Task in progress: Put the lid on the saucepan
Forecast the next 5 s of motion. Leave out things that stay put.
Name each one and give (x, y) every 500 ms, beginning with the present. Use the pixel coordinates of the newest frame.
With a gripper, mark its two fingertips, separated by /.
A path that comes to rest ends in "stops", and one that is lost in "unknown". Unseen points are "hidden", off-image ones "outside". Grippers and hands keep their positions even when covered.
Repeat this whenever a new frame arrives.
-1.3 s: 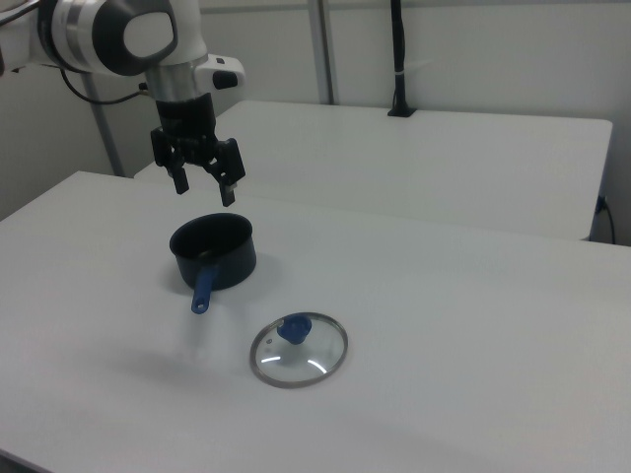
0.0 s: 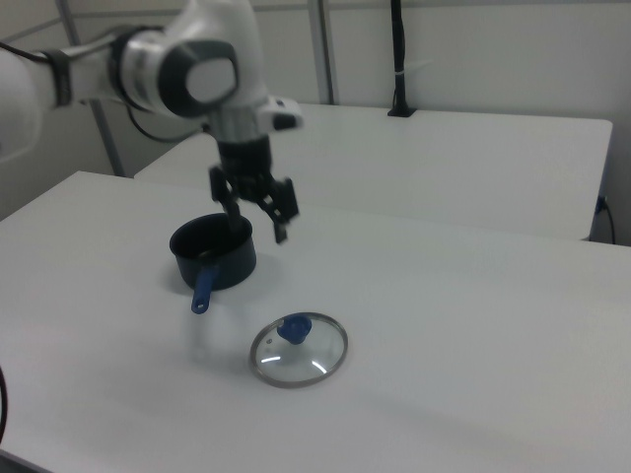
glass lid with blue knob: (299, 349) (299, 349) (301, 346) (305, 343) (295, 326) (267, 287) (239, 248) (223, 239) (210, 236) (205, 231) (206, 225)
gripper: (282, 241)/(240, 229) (314, 300)/(272, 288) (316, 332)/(279, 322) (311, 338)/(283, 332) (331, 313)/(303, 307) (313, 258)/(287, 250) (246, 234)/(225, 227) (222, 226)/(204, 219) (205, 227)/(188, 219) (210, 226)/(196, 217) (207, 217)/(193, 207)

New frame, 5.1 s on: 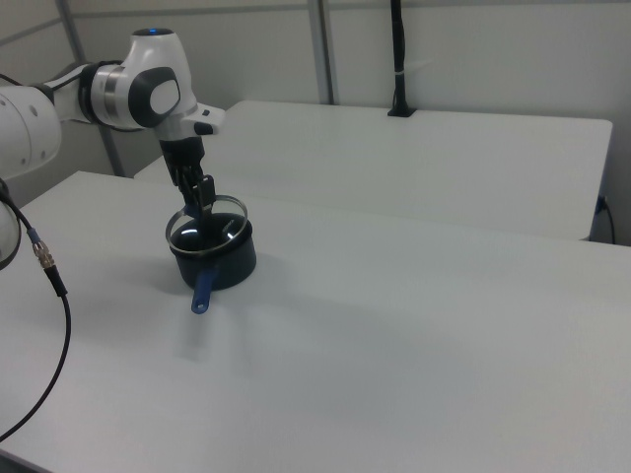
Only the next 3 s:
glass lid with blue knob: (206, 224) (209, 228) (204, 233) (198, 238) stops
dark saucepan with blue handle: (212, 254) (212, 254) (207, 257) (202, 260) stops
gripper: (207, 218)/(194, 208) (211, 224)/(197, 214) (210, 228)/(195, 218) (200, 234)/(186, 224) (198, 237)/(176, 225) (194, 206)/(165, 193) (220, 181)/(184, 167)

